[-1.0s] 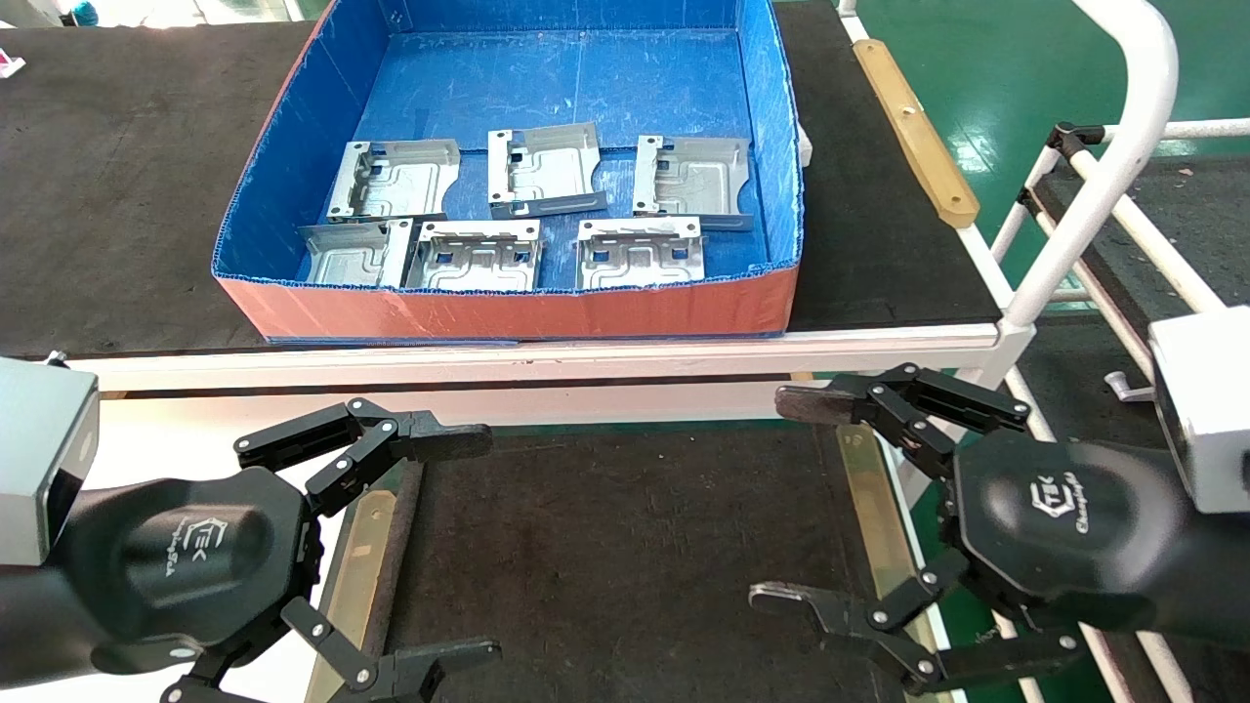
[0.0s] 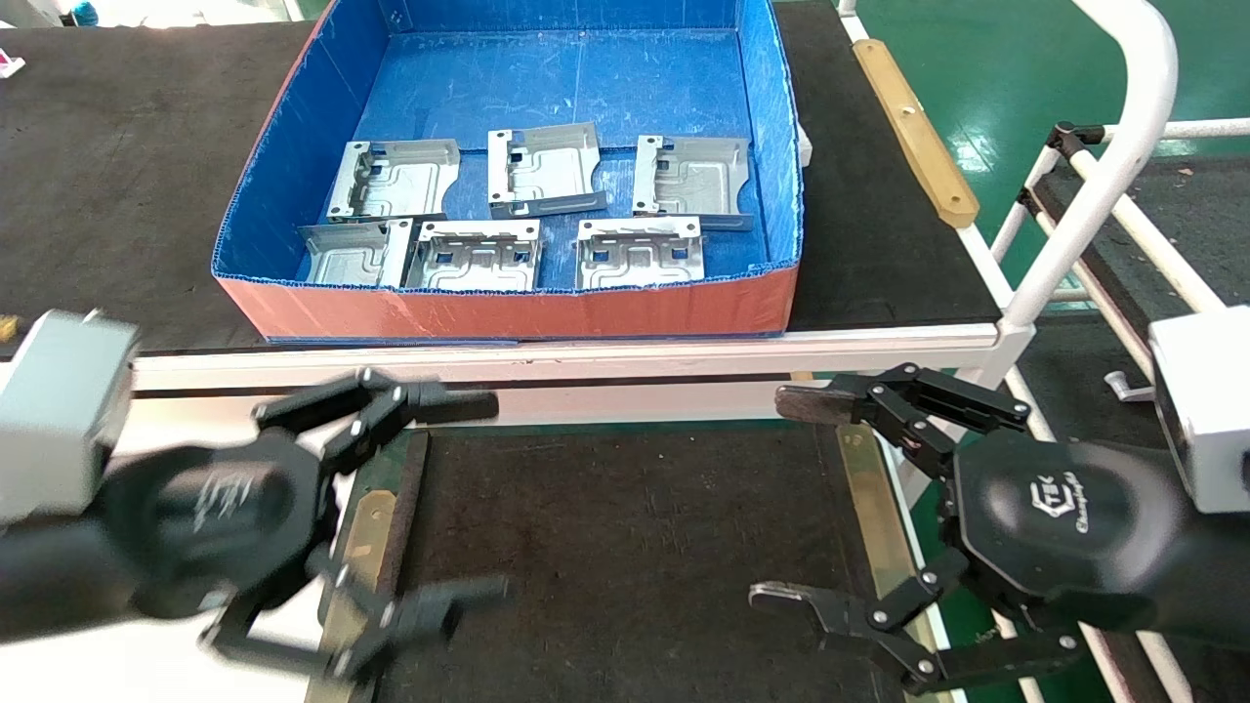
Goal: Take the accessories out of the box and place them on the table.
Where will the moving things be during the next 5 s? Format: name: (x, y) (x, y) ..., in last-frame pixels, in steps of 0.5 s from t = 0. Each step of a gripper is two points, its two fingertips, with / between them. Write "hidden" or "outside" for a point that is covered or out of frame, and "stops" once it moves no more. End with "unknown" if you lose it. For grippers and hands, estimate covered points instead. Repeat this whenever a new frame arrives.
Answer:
robot's left gripper: (494, 501)/(476, 372) (511, 280)/(466, 199) (497, 180)/(442, 120) (496, 157)/(436, 113) (506, 160)/(445, 121) (517, 150)/(454, 114) (518, 162)/(456, 125) (517, 167)/(456, 131) (514, 162)/(464, 133) (507, 153)/(481, 138) (507, 123)/(496, 117)
robot's right gripper: (810, 566)/(819, 421) (810, 566)/(819, 421) (810, 566)/(819, 421) (810, 566)/(819, 421) (810, 566)/(819, 421) (810, 566)/(819, 421) (810, 566)/(819, 421) (809, 565)/(818, 421) (801, 553)/(811, 428) (787, 520)/(793, 450) (782, 493)/(785, 472)

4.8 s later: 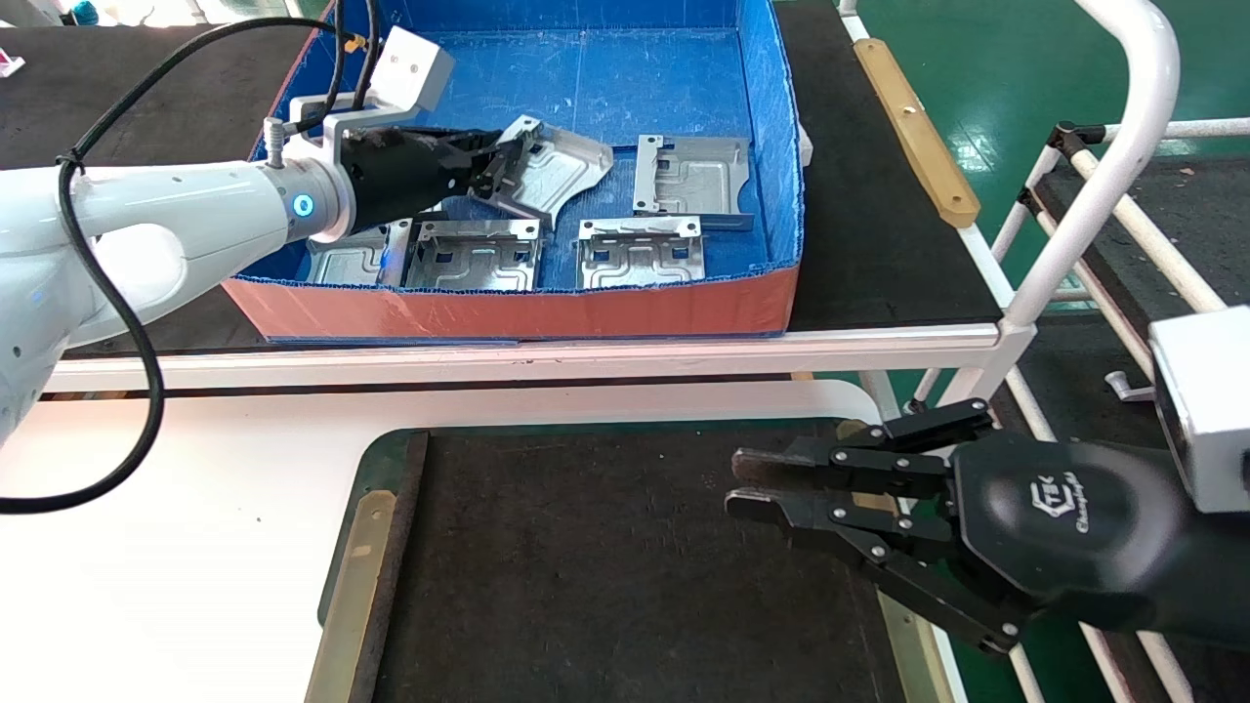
stamped metal bracket: (543, 170) (491, 168) (439, 167) (395, 260) (408, 522) (528, 656) (653, 639) (738, 564) (750, 539) (767, 548) (781, 555)
robot's left gripper: (504, 139)/(490, 132) (501, 83)/(491, 76) (448, 59)/(438, 50) (352, 114)/(344, 100) (410, 418)/(407, 398) (541, 575)/(541, 559) (653, 564)/(653, 551) (718, 508)/(717, 496) (740, 490)/(739, 478) (770, 500)/(769, 488) (771, 502)/(768, 486)
robot's right gripper: (783, 502)/(787, 464) (782, 486)/(783, 478) (782, 486)/(783, 479) (782, 486)/(783, 479) (782, 486)/(783, 479) (782, 486)/(783, 479) (782, 491)/(784, 474) (786, 516)/(792, 453) (799, 549)/(808, 430) (809, 564)/(818, 421) (810, 565)/(819, 420)

